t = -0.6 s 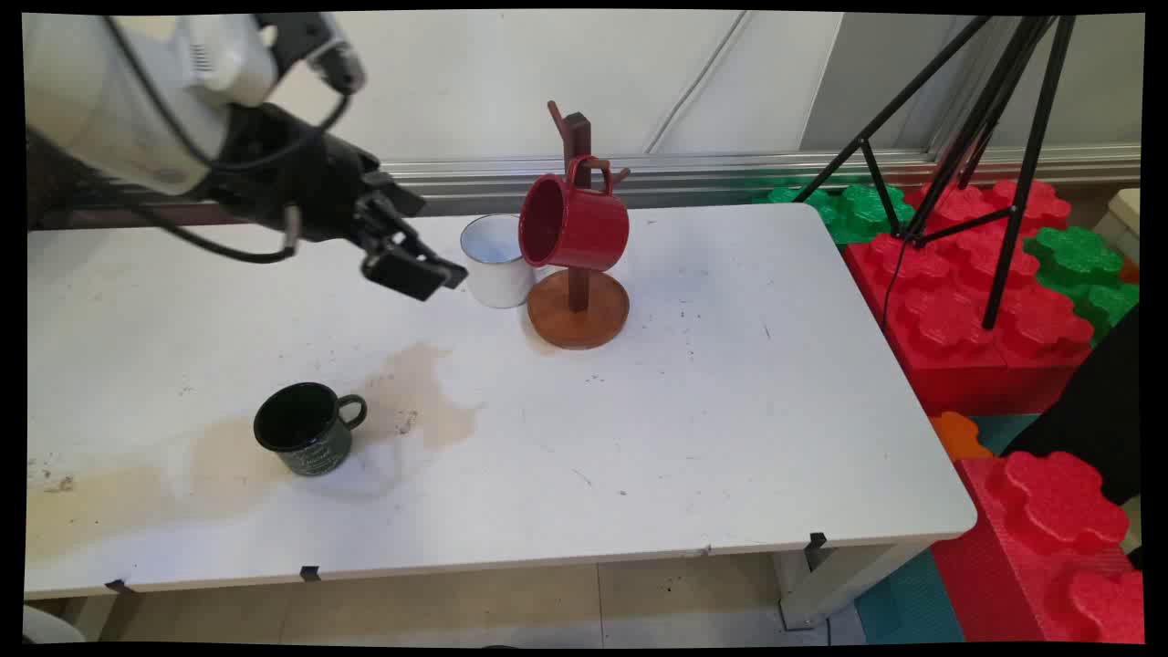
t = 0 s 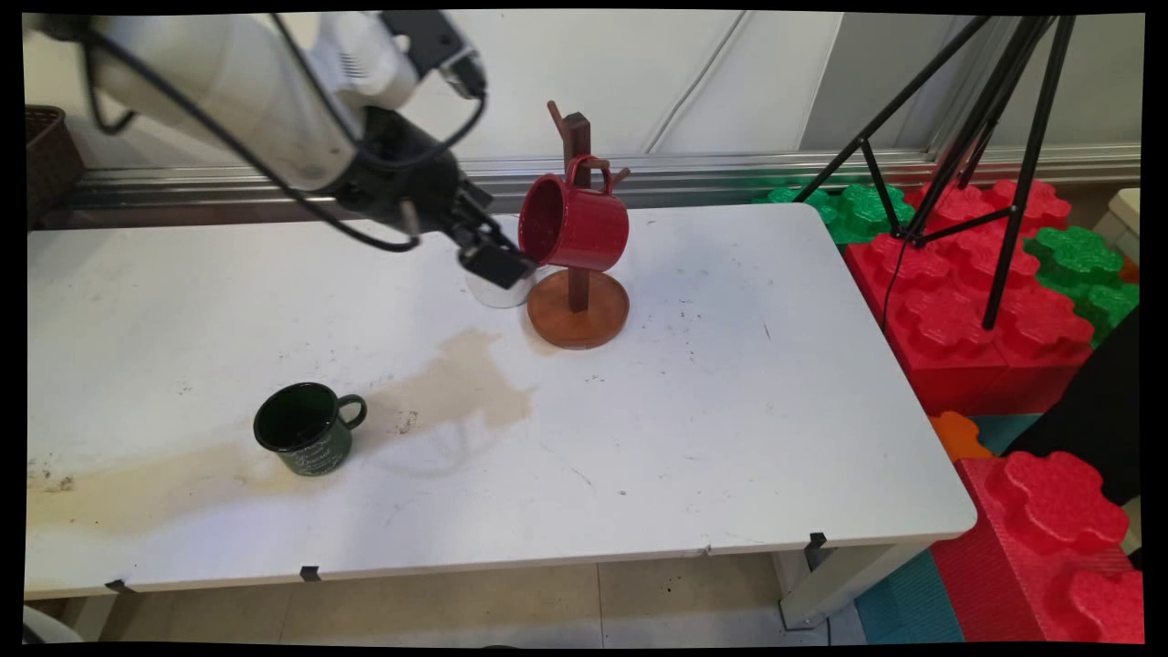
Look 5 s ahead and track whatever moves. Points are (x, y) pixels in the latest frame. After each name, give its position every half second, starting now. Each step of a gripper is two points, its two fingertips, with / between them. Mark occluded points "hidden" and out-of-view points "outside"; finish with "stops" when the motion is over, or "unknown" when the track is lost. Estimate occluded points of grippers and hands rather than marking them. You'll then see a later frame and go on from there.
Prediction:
red mug: (575, 219) (575, 219) (575, 219) (575, 219) (577, 217) (586, 208) (594, 200) (598, 205) (596, 225) (576, 255) (540, 297)
black robot gripper: (529, 270)/(489, 201) (569, 270)/(528, 204) (605, 270)/(563, 206) (613, 268)/(572, 207) (619, 263)/(582, 209) (621, 251)/(595, 214) (623, 238)/(608, 218) (622, 245)/(613, 234) (616, 273)/(608, 261) (589, 309)/(583, 297) (546, 348)/(541, 335)

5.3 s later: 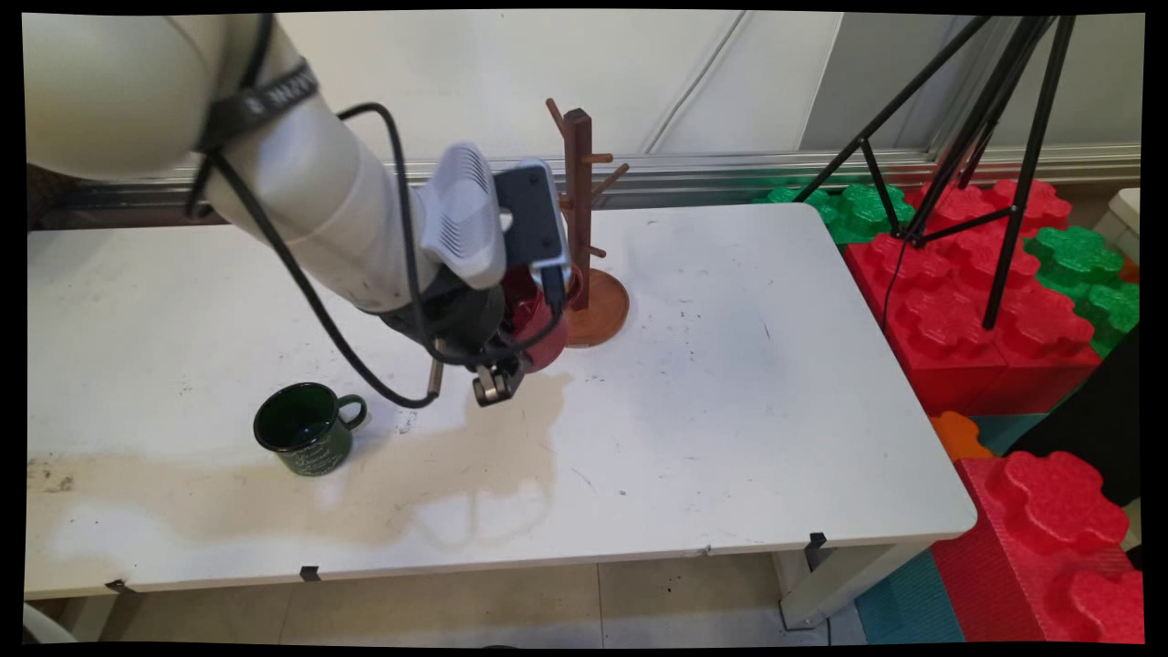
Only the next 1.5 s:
red mug: (524, 319) (529, 347) (537, 367) (545, 384)
black robot gripper: (526, 365)/(522, 352) (528, 388)/(526, 376) (537, 406)/(535, 393) (548, 420)/(546, 408)

